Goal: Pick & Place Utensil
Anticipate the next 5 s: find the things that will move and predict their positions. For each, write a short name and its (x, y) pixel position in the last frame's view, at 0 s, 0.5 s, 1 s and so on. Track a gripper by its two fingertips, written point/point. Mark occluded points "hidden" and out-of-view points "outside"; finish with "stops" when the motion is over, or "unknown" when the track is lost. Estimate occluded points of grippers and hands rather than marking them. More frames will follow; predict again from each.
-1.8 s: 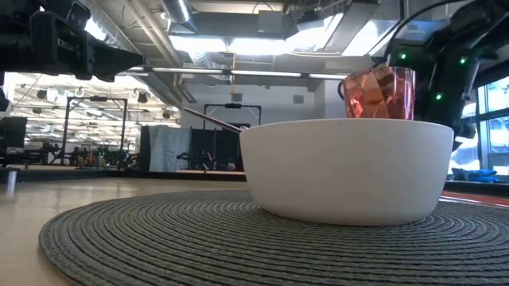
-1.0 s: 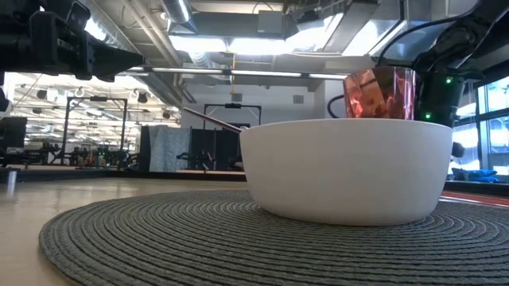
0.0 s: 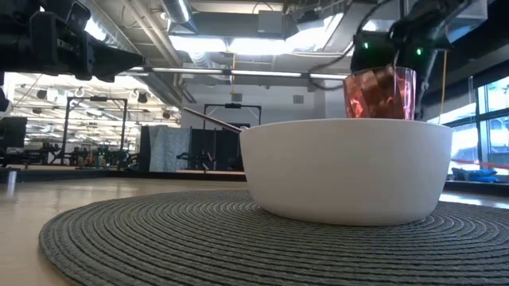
red plastic utensil: (445, 159) (412, 96) (383, 49) (372, 49) (360, 50) (364, 62) (378, 68) (372, 75) (366, 82) (354, 89) (351, 89)
robot's right gripper: (383, 153)/(383, 153) (350, 66)/(350, 66) outside outside outside outside outside outside outside outside outside

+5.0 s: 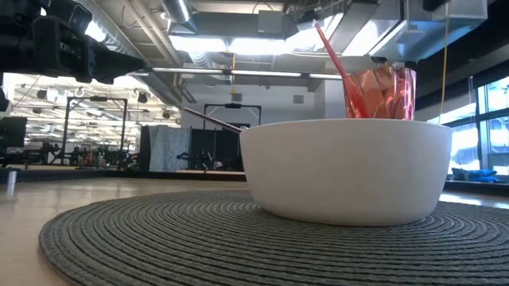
robot's left gripper: (144, 64)/(144, 64) (145, 59)/(144, 59) (145, 62)/(145, 62) (146, 64)/(146, 64) (144, 78)/(144, 78) (139, 48)/(138, 47) (134, 50)/(134, 50) (129, 64)/(129, 64) stops
robot's right gripper: outside outside (418, 40)/(418, 40) (402, 66)/(402, 66) (401, 68)/(401, 68) (402, 68)/(401, 68) (402, 68)/(401, 68) (403, 69)/(402, 69) (400, 78)/(400, 78) (399, 72)/(399, 72) (396, 76)/(396, 76)

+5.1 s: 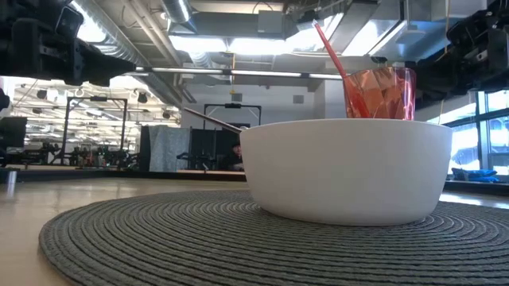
robot's right gripper: (396, 76)/(396, 76) (397, 73)/(396, 74) (397, 74)/(396, 75) (397, 74)/(396, 75) (397, 74)/(396, 75) (397, 75)/(396, 76) (397, 75)/(396, 76) (397, 75)/(396, 76) (396, 67)/(395, 68) (402, 47)/(400, 49) (402, 47)/(400, 49)

